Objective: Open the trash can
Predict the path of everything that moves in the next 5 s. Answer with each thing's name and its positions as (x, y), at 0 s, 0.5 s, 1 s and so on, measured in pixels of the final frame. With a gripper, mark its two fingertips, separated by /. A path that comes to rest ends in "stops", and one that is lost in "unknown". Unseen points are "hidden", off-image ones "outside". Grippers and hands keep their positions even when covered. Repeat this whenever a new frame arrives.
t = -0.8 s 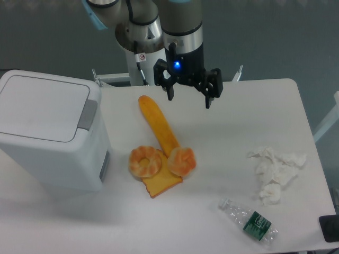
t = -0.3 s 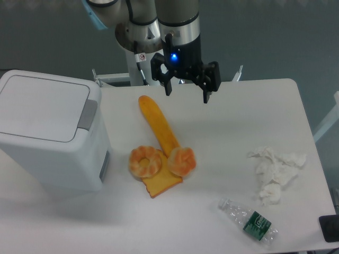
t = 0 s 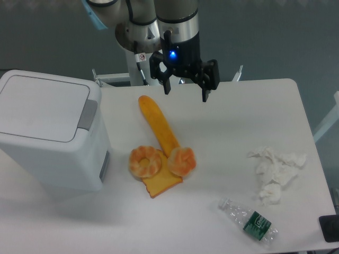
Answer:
white trash can lid: (42, 108) (42, 108) (42, 108) (42, 108) (42, 108) (42, 108) (42, 108) (42, 108) (41, 107) (27, 100) (13, 92)
gripper: (204, 100)/(169, 93) (202, 94)/(167, 88) (203, 94)/(165, 94) (181, 107)/(143, 109) (158, 117)/(123, 118) (147, 117)/(112, 118) (137, 117)/(101, 116) (130, 117)/(94, 117) stops

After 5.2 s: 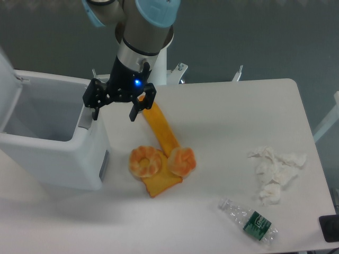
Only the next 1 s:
gripper: (130, 119)/(95, 119) (132, 117)/(96, 116) (161, 111)/(121, 107)

